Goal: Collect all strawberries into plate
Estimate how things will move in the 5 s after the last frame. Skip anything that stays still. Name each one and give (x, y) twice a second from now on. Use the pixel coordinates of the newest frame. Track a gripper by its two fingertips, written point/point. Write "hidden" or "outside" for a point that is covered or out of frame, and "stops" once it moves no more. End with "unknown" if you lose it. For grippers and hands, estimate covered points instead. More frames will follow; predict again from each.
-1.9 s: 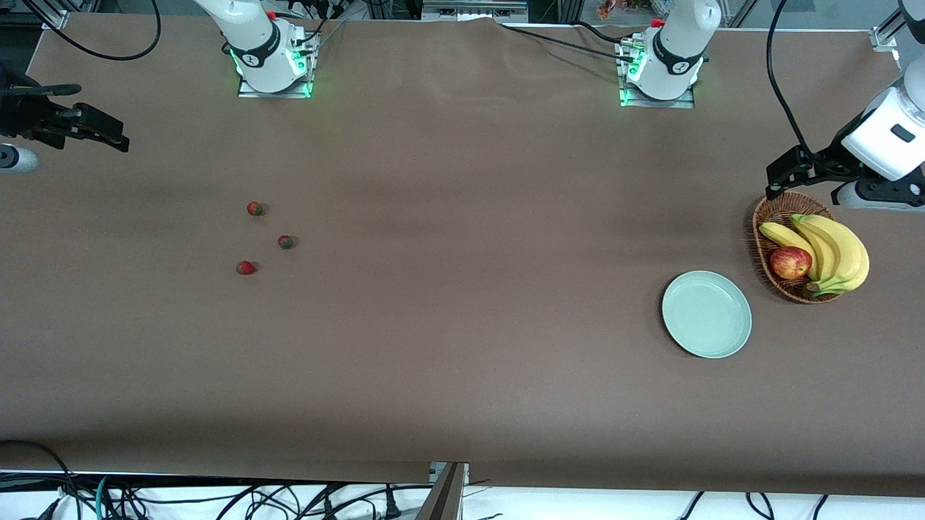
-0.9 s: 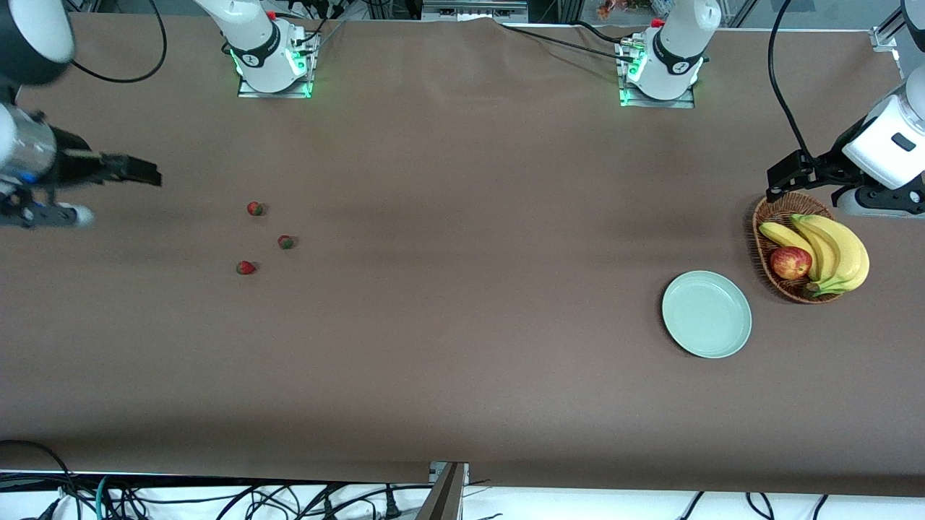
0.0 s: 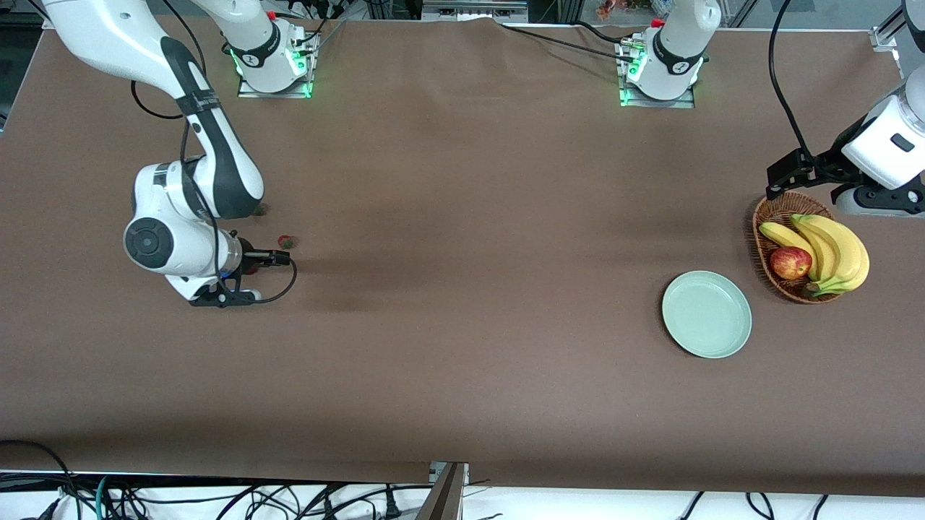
dark strawberry with green top: (286, 243) (286, 243) (286, 243) hidden hidden hidden hidden hidden hidden (515, 241) hidden
robot's left gripper: (769, 195)/(829, 198) (772, 194)/(831, 197) (772, 194)/(831, 197) (772, 194)/(832, 197) (774, 194)/(833, 196) (774, 194)/(833, 197) (774, 194)/(833, 197) (774, 195)/(833, 197) (754, 208)/(809, 211) (636, 247)/(682, 251) (526, 247)/(566, 240)
robot's right gripper: (242, 263)/(281, 262) (256, 250)/(293, 251) (265, 242)/(297, 242) (276, 241)/(290, 241) (310, 253)/(322, 254) (431, 247)/(443, 249) (501, 243)/(513, 244) (494, 244)/(518, 247) (397, 267)/(437, 271) (286, 289)/(328, 287) (224, 288)/(266, 283)

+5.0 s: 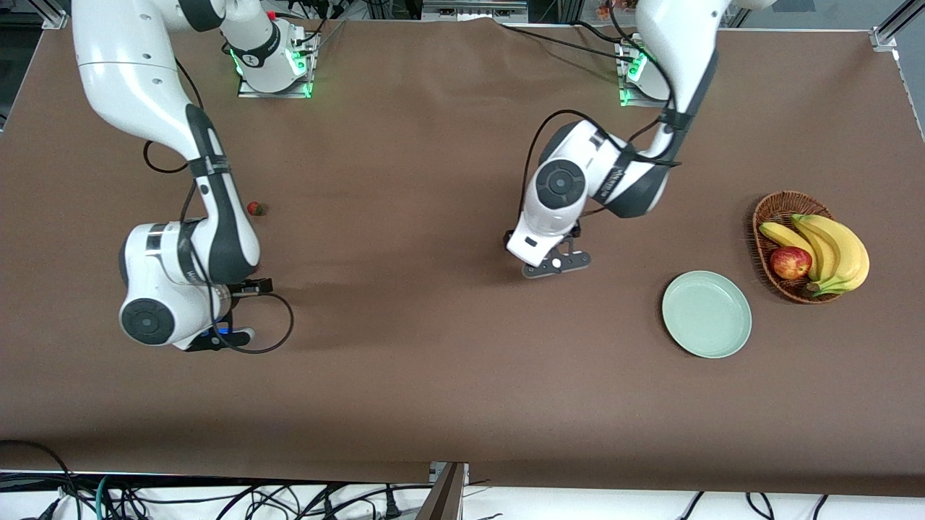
red strawberry: hidden (247, 267) (247, 267) (248, 268) (249, 269) hidden hidden hidden (509, 251) (510, 259) (510, 260)
robot's left gripper: (520, 247)/(559, 239) (503, 237)/(539, 228) (497, 241)/(531, 232) (508, 241)/(519, 238) (530, 253)/(542, 251) (635, 285)/(649, 286) (699, 294)/(712, 297) (697, 296)/(711, 300) (686, 291)/(717, 300) (663, 285)/(700, 297) (566, 268)/(605, 269)
robot's right gripper: (222, 287)/(263, 283) (221, 279)/(258, 279) (226, 270)/(260, 270) (238, 268)/(251, 268) (261, 274)/(274, 273) (334, 272)/(347, 274) (442, 255)/(454, 260) (498, 245)/(510, 249) (479, 248)/(510, 258) (364, 265)/(405, 267) (263, 267)/(305, 264)

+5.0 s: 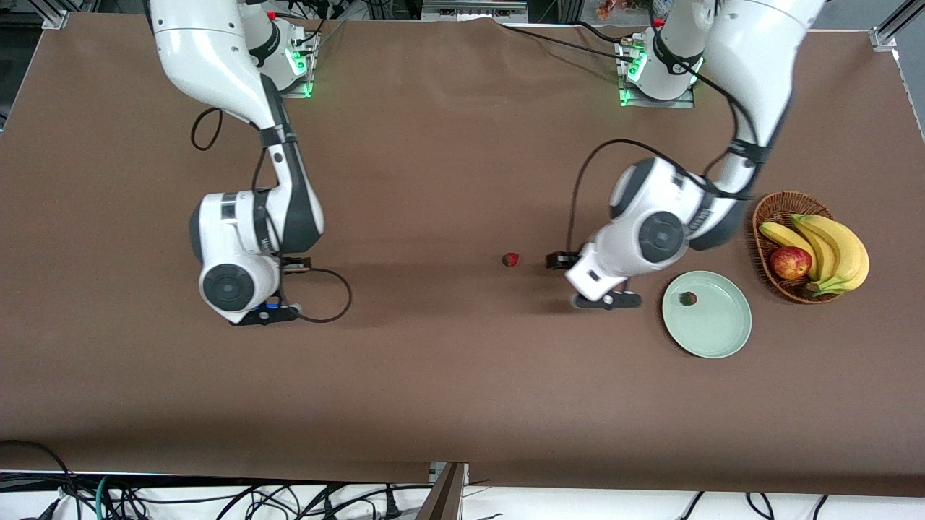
red strawberry: (510, 260) hidden hidden hidden hidden hidden hidden hidden (695, 321) (698, 344) (698, 344)
robot's left gripper: (556, 266)/(595, 266) (505, 258)/(542, 254) (498, 261)/(533, 257) (506, 261)/(521, 258) (510, 262)/(523, 260) (599, 277)/(614, 277) (692, 290)/(707, 295) (697, 293)/(711, 298) (691, 291)/(722, 302) (674, 289)/(712, 303) (612, 280)/(651, 284)
robot's right gripper: (255, 266)/(297, 262) (219, 251)/(259, 250) (233, 223)/(269, 224) (236, 211)/(271, 211) (248, 209)/(264, 209) (266, 228)/(279, 228) (358, 246)/(371, 249) (455, 249)/(467, 254) (497, 243)/(509, 247) (462, 255)/(496, 267) (371, 273)/(411, 280)

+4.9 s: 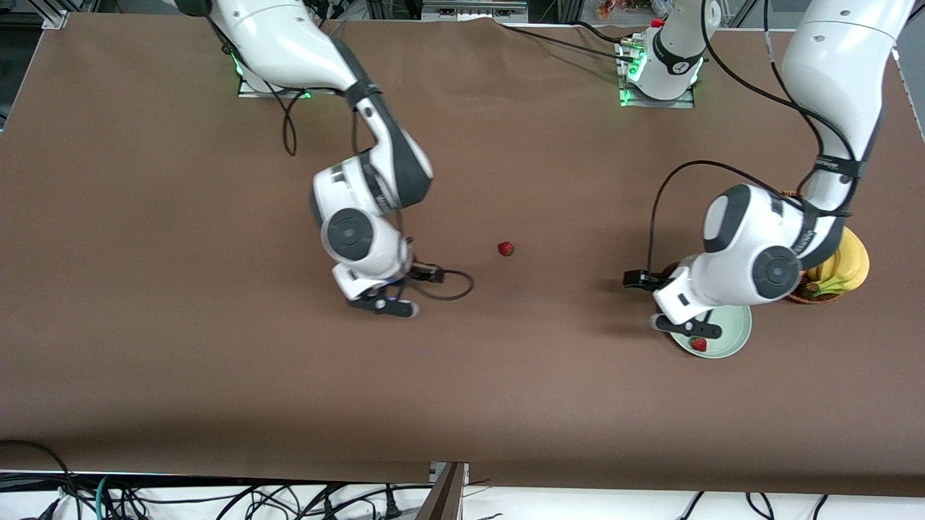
red strawberry: (506, 248) hidden hidden hidden hidden hidden hidden hidden (679, 329) (676, 306) (676, 306)
robot's left gripper: (627, 283)/(665, 290) (533, 264)/(571, 258) (496, 262)/(530, 247) (492, 252)/(517, 241) (500, 254)/(512, 249) (562, 272)/(575, 267) (666, 289)/(681, 290) (707, 298)/(721, 303) (696, 295)/(730, 310) (718, 293)/(762, 312) (750, 236)/(807, 253)
robot's right gripper: (391, 271)/(430, 278) (276, 273)/(320, 275) (140, 237)/(190, 237) (59, 158)/(119, 159) (50, 130)/(110, 132) (57, 135)/(117, 136) stops

